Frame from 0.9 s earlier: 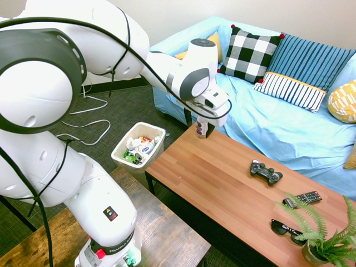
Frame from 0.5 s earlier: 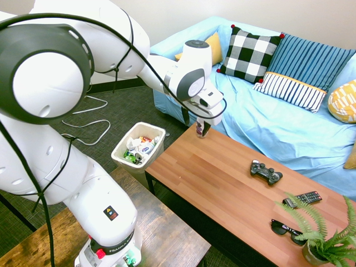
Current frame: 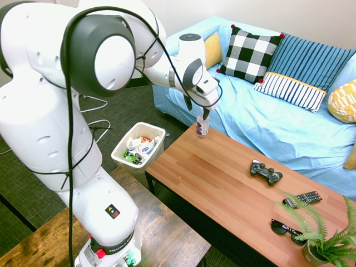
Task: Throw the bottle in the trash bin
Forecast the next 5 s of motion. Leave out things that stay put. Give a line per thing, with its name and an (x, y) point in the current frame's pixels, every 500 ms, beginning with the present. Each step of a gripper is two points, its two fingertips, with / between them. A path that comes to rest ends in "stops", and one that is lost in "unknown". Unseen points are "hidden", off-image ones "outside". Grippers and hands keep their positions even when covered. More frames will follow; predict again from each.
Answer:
clear plastic bottle with purple label: (202, 123) (202, 123) (202, 123) (202, 123) (202, 123) (203, 123) (196, 110) (167, 112) (143, 121) (139, 121) (136, 120)
gripper: (206, 120)/(192, 111) (207, 108)/(195, 101) (210, 111)/(200, 104) (209, 117)/(199, 110) (210, 117)/(200, 110) (208, 117)/(201, 112) (206, 110)/(202, 107) (159, 94)/(155, 93) (142, 113)/(138, 112) (143, 113)/(138, 112) (146, 113)/(137, 111)

